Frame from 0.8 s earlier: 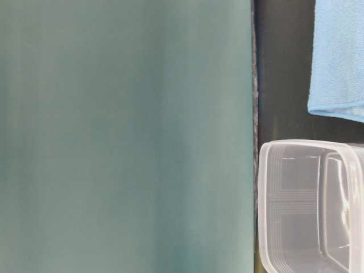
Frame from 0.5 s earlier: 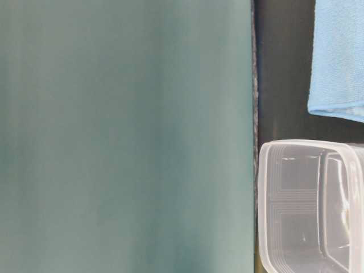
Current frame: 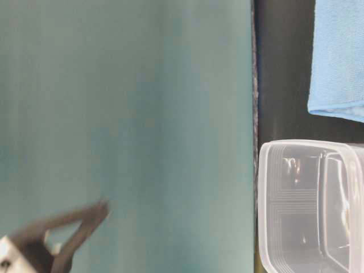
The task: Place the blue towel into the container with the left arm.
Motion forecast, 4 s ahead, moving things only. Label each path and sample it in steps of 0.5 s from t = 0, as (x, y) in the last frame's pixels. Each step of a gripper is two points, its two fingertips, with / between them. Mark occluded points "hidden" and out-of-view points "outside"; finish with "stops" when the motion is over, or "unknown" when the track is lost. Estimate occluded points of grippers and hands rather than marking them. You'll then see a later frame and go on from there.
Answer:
blue towel: (340, 58) (340, 58) (340, 58) (340, 58) (340, 57) (317, 54) (203, 135) (202, 198) (221, 211)
black robot gripper: (107, 209)/(105, 204) (153, 124)/(151, 120) (232, 62)/(230, 59) (328, 44)/(327, 40) (357, 42)/(356, 39) (307, 41)/(305, 39) (180, 141)/(178, 139) (180, 214)/(178, 212) (197, 230)/(195, 227)

